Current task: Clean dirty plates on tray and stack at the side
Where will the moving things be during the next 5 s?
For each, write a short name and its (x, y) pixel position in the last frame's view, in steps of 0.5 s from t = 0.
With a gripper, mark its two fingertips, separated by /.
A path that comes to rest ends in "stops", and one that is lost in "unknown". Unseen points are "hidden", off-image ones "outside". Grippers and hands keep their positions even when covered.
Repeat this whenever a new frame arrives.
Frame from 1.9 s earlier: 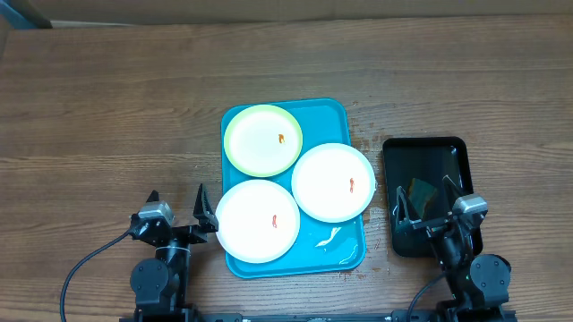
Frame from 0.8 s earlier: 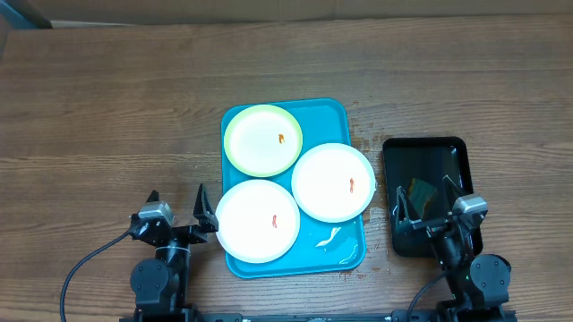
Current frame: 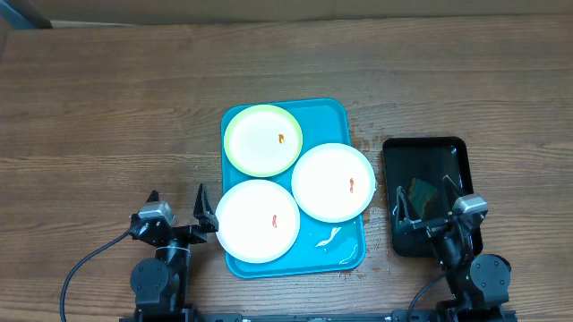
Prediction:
robot's left gripper: (158, 192)/(202, 186) (159, 192)/(203, 186) (205, 192)/(237, 199) (197, 190)/(235, 194) (207, 192)/(245, 184) (236, 205)/(279, 215) (246, 200)/(290, 214) (258, 193)/(300, 206) (258, 197)/(300, 211) (230, 203)/(276, 222) (229, 206)/(275, 223)
robot's right gripper: (402, 189)/(444, 180) (401, 189)/(444, 180) (374, 213)/(405, 189) (393, 210)/(429, 197) (397, 166)/(434, 179) (406, 192)/(427, 206) (418, 203)/(418, 203) (420, 187)/(436, 196) (419, 210)/(420, 210) (414, 191)/(439, 209) (427, 195)/(434, 199)

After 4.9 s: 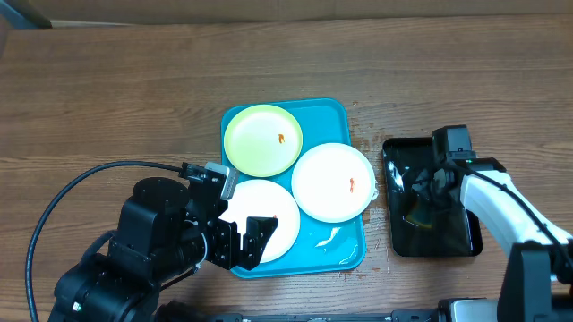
green and yellow sponge: (423, 209) (418, 201) (415, 198) (413, 198) (413, 188) (413, 182) (413, 183) (385, 179) (357, 181) (345, 185) (365, 181)
robot's left gripper: (229, 206)/(275, 223) (229, 206)/(275, 222) (229, 204)/(276, 217) (236, 194)/(283, 200) (259, 181)/(295, 184) (285, 179)/(302, 180) (295, 178)/(300, 178) (301, 182)/(301, 182) stops
robot's right gripper: (423, 188)/(438, 198) (418, 187)/(423, 190) (409, 192)/(419, 198) (413, 200)/(414, 200) (418, 184)/(418, 184) (416, 183)/(416, 183) (416, 183)/(416, 183) (408, 182)/(408, 182) (345, 180)/(345, 180) (345, 187)/(345, 187) (377, 180)/(377, 180)

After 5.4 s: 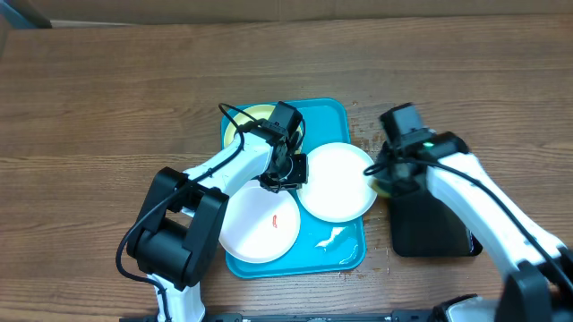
white plate: (337, 182) (338, 181) (338, 179) (383, 153) (409, 141) (417, 136) (414, 136) (410, 135) (403, 134) (324, 143) (229, 155)
green and yellow sponge: (385, 181) (421, 192) (429, 208) (431, 204) hidden hidden hidden hidden hidden hidden hidden
robot's left gripper: (298, 186)/(298, 186) (297, 184)/(297, 184) (301, 174)/(301, 174) (346, 137)/(346, 137) (369, 122)/(369, 122) (389, 134)/(389, 134) (386, 130)/(386, 130) (383, 128)/(383, 128) (379, 127)/(379, 127) (374, 138)/(374, 138) (161, 130)/(162, 129)
robot's right gripper: (393, 175)/(393, 175) (441, 185)/(441, 185) (425, 194)/(445, 208) (443, 188)/(467, 211) (453, 193)/(478, 222) stops

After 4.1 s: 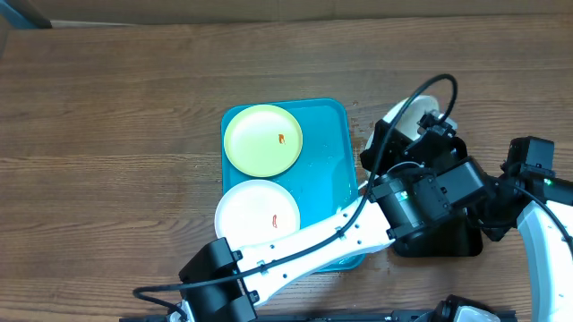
white plate: (401, 134) (305, 146) (209, 157) (114, 168) (123, 185) (126, 191) stops
pale pink plate: (257, 221) (257, 221) (257, 221) (257, 221) (257, 221) (257, 221) (257, 221) (261, 216) (273, 214) (286, 214) (288, 214)
robot's left gripper: (380, 123)/(380, 123) (351, 140)/(351, 140) (129, 140)/(129, 140) (80, 195)/(80, 195) (94, 213)/(95, 211) (133, 180)/(150, 166) (209, 201)/(231, 198) (219, 226)/(220, 225) (250, 216)/(250, 216) (247, 209)/(247, 209) (249, 209)/(249, 209)
robot's right gripper: (452, 192)/(478, 222) (452, 192)/(477, 222) (451, 192)/(477, 221) (451, 192)/(477, 222) (451, 191)/(476, 221) (445, 189)/(470, 216) (429, 188)/(454, 211) (428, 187)/(454, 211) (429, 187)/(455, 211) (433, 194)/(447, 209) (432, 210)/(432, 210)

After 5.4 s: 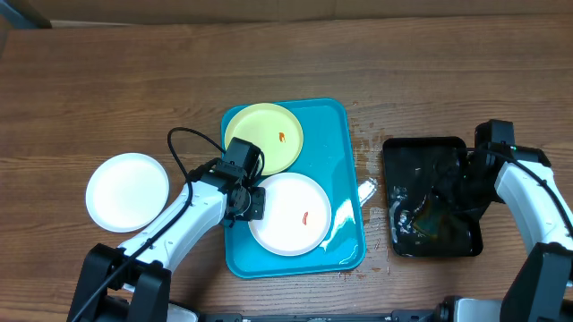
green and yellow sponge: (431, 216) (433, 216) (436, 216) (436, 220) (436, 224) (436, 227) (418, 216) (367, 178) (304, 209) (304, 223) (328, 220)
robot's right gripper: (432, 196)/(449, 211) (438, 213)/(439, 213) (433, 195)/(451, 209) (438, 218)/(438, 218) (439, 199)/(451, 208) (437, 220)/(443, 225) (442, 209)/(442, 209) (370, 179)/(370, 179) (295, 212)/(295, 212) (313, 215)/(313, 215) (338, 219)/(338, 219)

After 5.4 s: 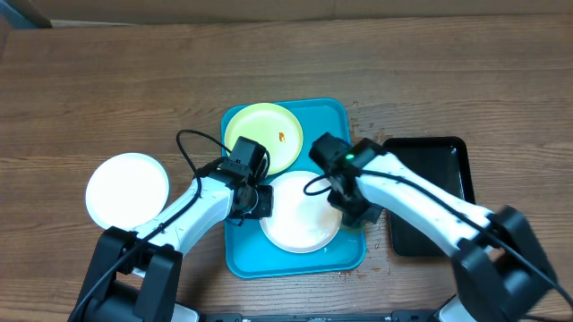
pale pink plate: (301, 212) (301, 212) (300, 212) (299, 210) (340, 182) (381, 154) (413, 137) (423, 138) (418, 138) (394, 134) (348, 123)
green and yellow sponge: (352, 216) (409, 183) (424, 214) (424, 211) (425, 211) (426, 211) (426, 211) hidden hidden hidden (425, 211)
robot's left gripper: (260, 209)/(261, 209) (260, 209)/(260, 209) (260, 209)/(261, 209) (259, 202)/(260, 202) (320, 132)/(321, 132) (378, 124)/(378, 124) (394, 124)/(394, 124) (406, 125)/(406, 125) (404, 124)/(404, 124) (398, 121)/(398, 122) (329, 122)/(329, 122)
robot's right gripper: (359, 210)/(359, 210) (420, 175)/(420, 175) (428, 203)/(434, 208) (424, 172)/(441, 187) (457, 173)/(478, 202) (476, 184)/(496, 217) (481, 185)/(503, 220) stops

